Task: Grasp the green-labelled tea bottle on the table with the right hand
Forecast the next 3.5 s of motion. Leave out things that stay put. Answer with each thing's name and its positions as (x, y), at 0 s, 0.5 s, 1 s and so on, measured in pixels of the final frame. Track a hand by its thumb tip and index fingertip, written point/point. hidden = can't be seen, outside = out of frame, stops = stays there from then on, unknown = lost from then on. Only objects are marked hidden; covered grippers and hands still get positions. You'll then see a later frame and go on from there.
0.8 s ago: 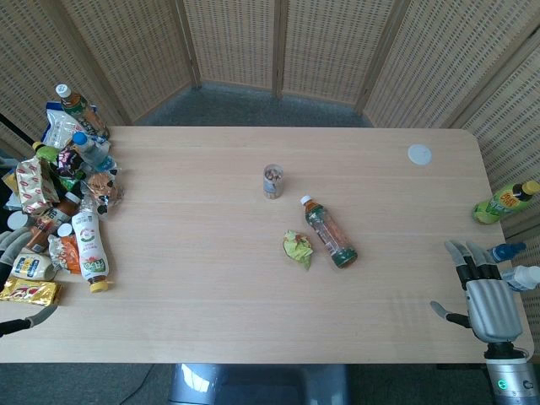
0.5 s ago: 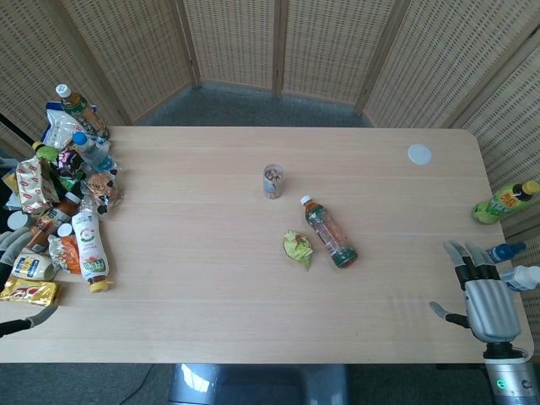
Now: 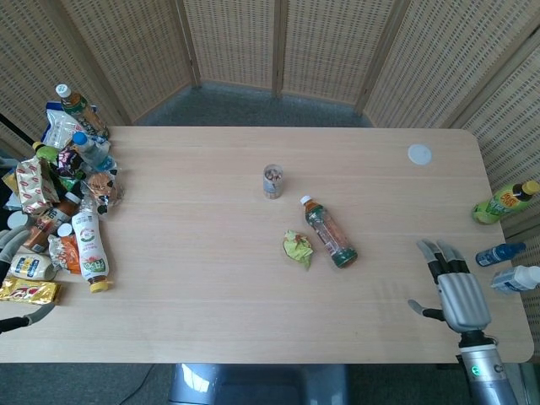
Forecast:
green-labelled tea bottle: (331, 233) (331, 233) (331, 233) (331, 233) (336, 227) (340, 219) stops
left robot hand: (53, 304)/(29, 232) (57, 300)/(35, 229) (53, 296)/(29, 226) (49, 294)/(25, 224) (52, 294)/(29, 225) stops
right robot hand: (409, 301)/(419, 242) (358, 286)/(364, 229) (337, 274)/(343, 220) (324, 263)/(330, 213) (344, 252)/(353, 205) (344, 247)/(351, 200) (342, 239)/(348, 203) (341, 234)/(347, 206)

